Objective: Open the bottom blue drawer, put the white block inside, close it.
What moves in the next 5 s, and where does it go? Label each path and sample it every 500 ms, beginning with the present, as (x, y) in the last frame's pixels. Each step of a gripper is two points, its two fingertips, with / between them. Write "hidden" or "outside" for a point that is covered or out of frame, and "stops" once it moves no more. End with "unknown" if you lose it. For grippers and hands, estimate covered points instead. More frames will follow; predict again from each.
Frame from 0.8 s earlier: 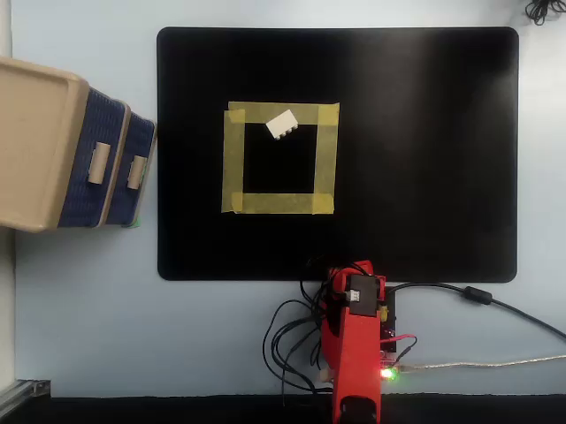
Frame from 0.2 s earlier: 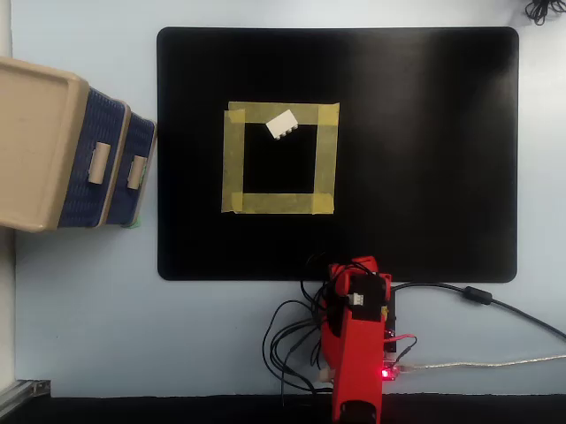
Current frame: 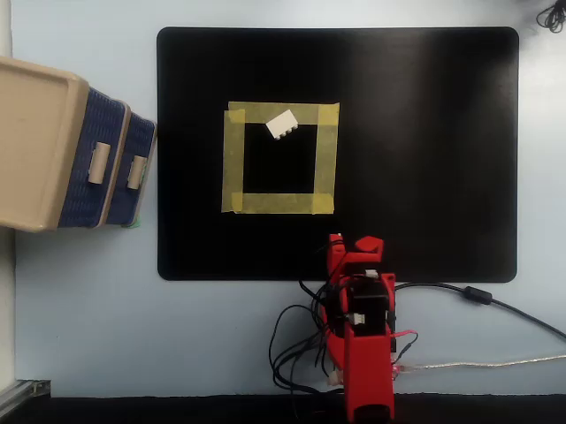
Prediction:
white block: (282, 125) (282, 125) (282, 125) (282, 125) (282, 125) (282, 125) (282, 125) hidden hidden hidden (172, 193)
blue drawer with beige handle: (85, 159) (85, 159) (85, 159) (105, 165) (131, 172) (159, 177) (164, 180) stops
red robot gripper: (335, 236)/(363, 239) (178, 198)/(184, 201) (145, 173)/(153, 176) (156, 171)/(164, 175) (179, 176)/(186, 180) (207, 179)/(214, 185) (243, 149)/(251, 152) (257, 138)/(269, 136) (266, 133)/(282, 127) (254, 141)/(275, 132) (156, 199)/(187, 196)

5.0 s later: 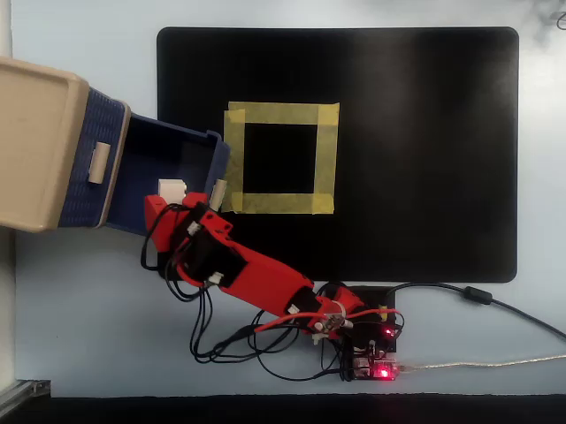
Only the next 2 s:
white block: (172, 193) (179, 193) (186, 193) hidden hidden
blue drawer with beige handle: (164, 180) (164, 180) (164, 180) (134, 172) (85, 159)
red robot gripper: (156, 199)/(187, 196) (180, 198)/(203, 194) (205, 197)/(218, 192) (195, 190)/(204, 186) (163, 180)/(171, 177)

